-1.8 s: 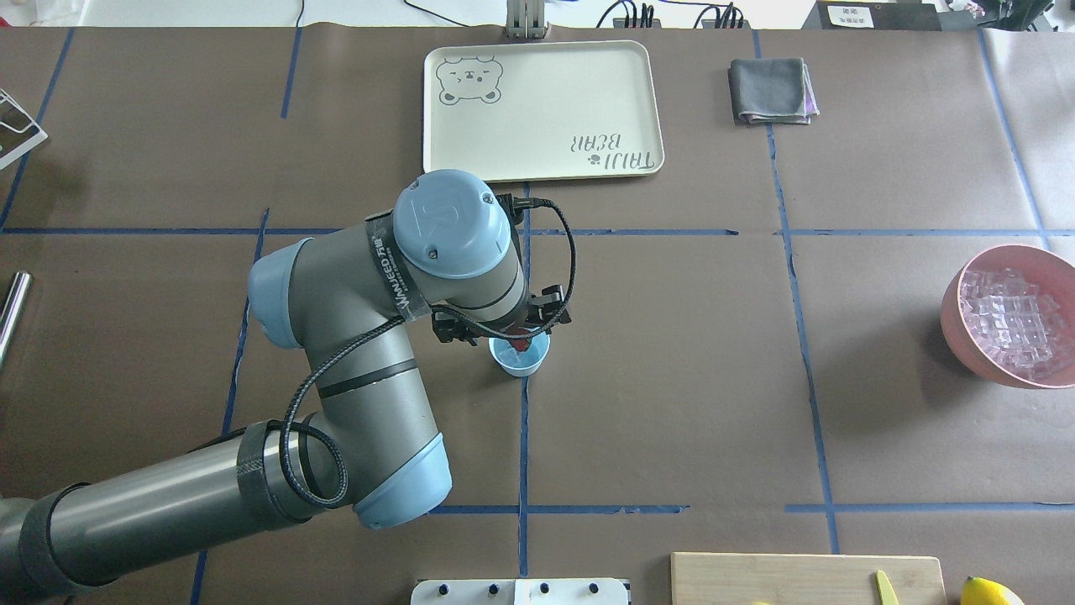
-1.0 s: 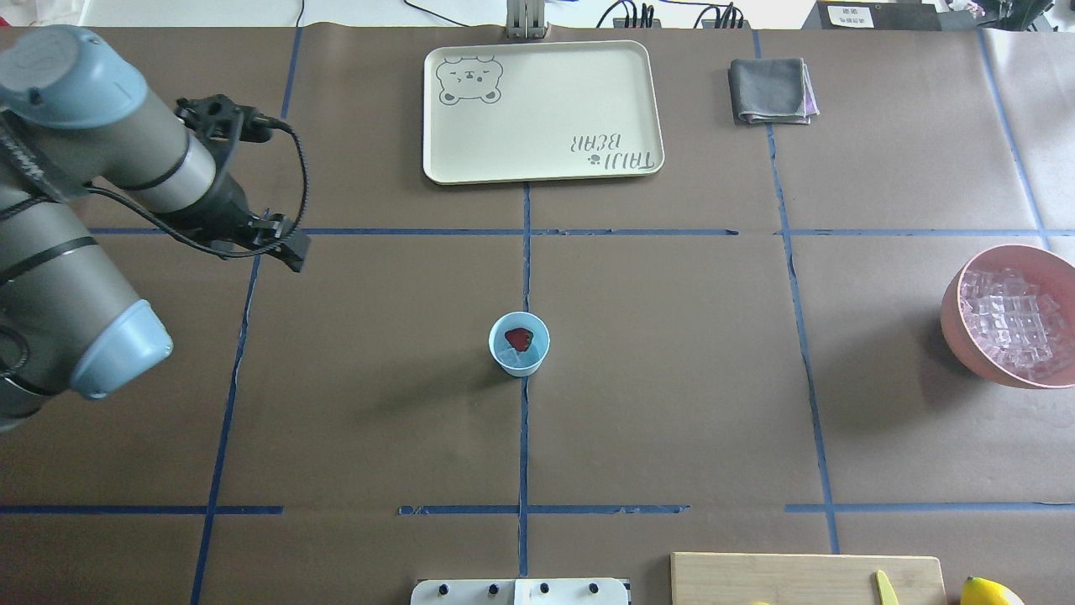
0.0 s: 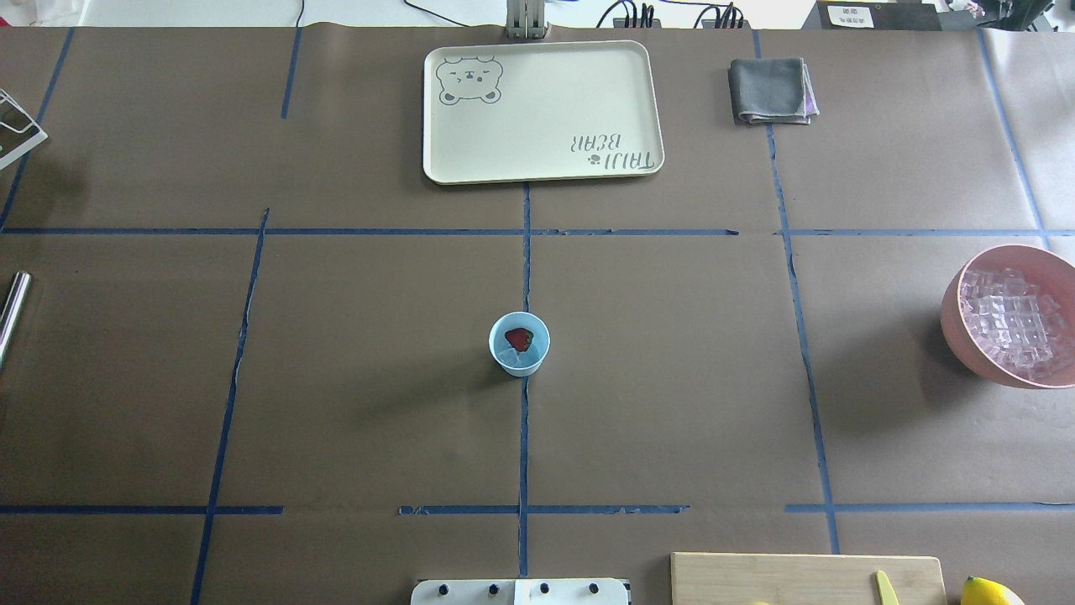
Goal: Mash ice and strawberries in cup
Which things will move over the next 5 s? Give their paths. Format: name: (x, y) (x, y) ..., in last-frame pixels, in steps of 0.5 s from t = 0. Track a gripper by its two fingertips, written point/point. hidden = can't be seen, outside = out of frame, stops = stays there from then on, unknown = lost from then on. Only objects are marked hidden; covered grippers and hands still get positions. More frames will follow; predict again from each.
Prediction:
steel muddler with black tip: (2, 333) (2, 333) (2, 333) (2, 333) (2, 333) (2, 333) (13, 322) (27, 307) (83, 249) (190, 175) (327, 171)
robot's left gripper: outside outside outside outside outside/(19, 311) outside/(29, 313) (1, 306)/(23, 309) (19, 291)/(38, 295) (98, 209)/(113, 217) (214, 111)/(227, 120) (339, 96)/(350, 107)

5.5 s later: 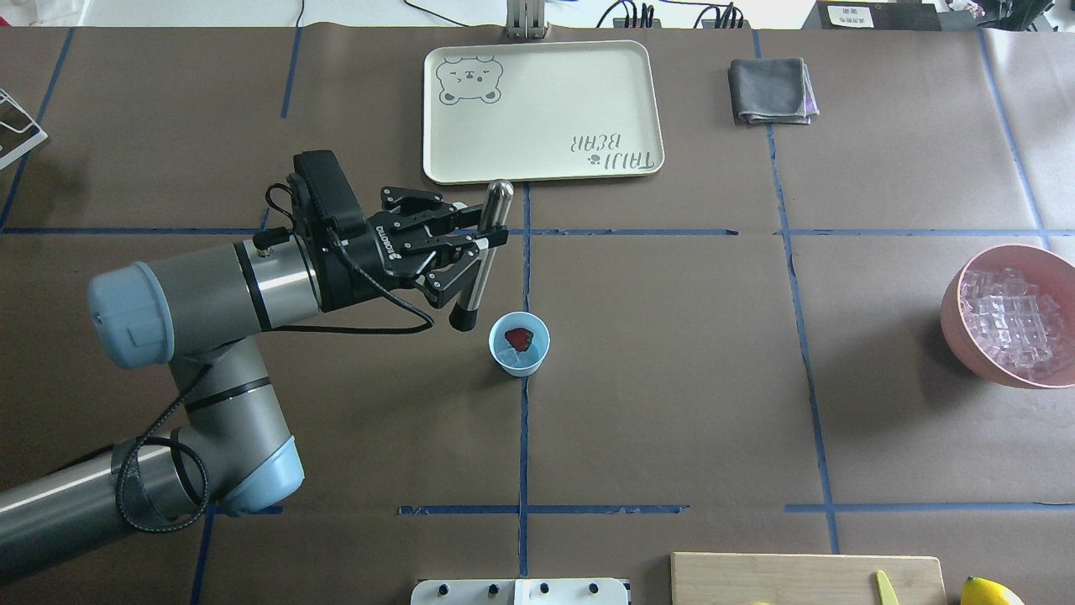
steel muddler with black tip: (480, 255) (521, 270) (537, 282) (538, 293) (539, 305) (540, 287) (540, 269) (535, 252) (481, 232) (356, 223) (213, 218)
robot's left gripper: (494, 210)/(506, 229) (539, 223)/(551, 247) (549, 246)/(561, 270) (554, 256)/(565, 279) (555, 280)/(565, 302) (551, 301)/(561, 323) (556, 284)/(566, 307) (552, 208)/(566, 231) (501, 192)/(516, 213) (383, 179)/(399, 198) (221, 176)/(240, 190)

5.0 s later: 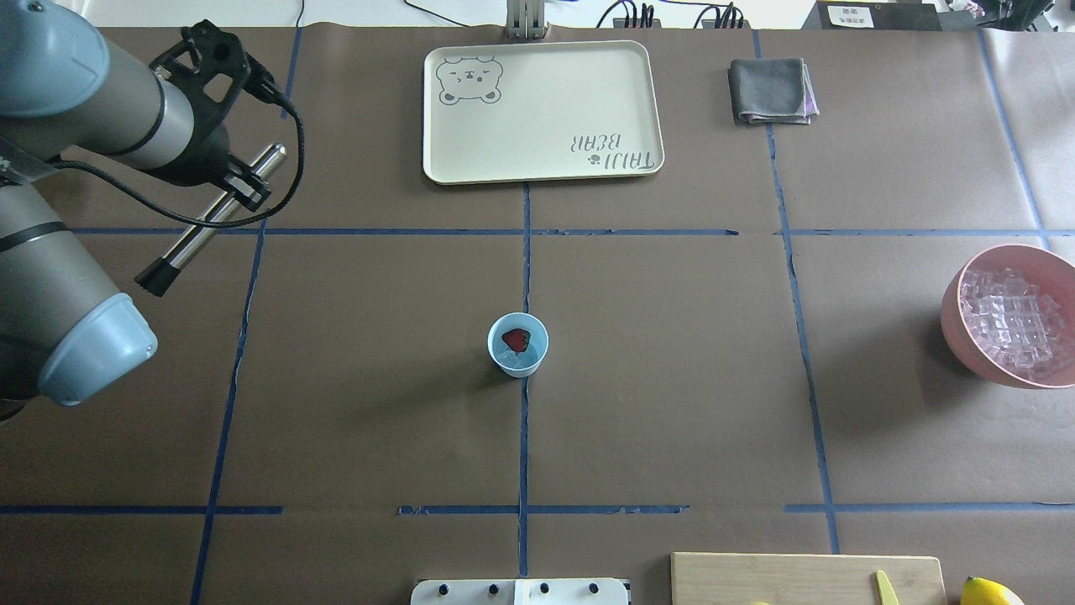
steel muddler with black tip: (213, 218) hidden hidden hidden hidden (1, 289) (3, 319) stops
robot's left gripper: (236, 176)/(255, 190) (64, 193)/(86, 203) outside/(8, 237) outside outside outside/(12, 285) outside/(33, 284) outside outside outside outside

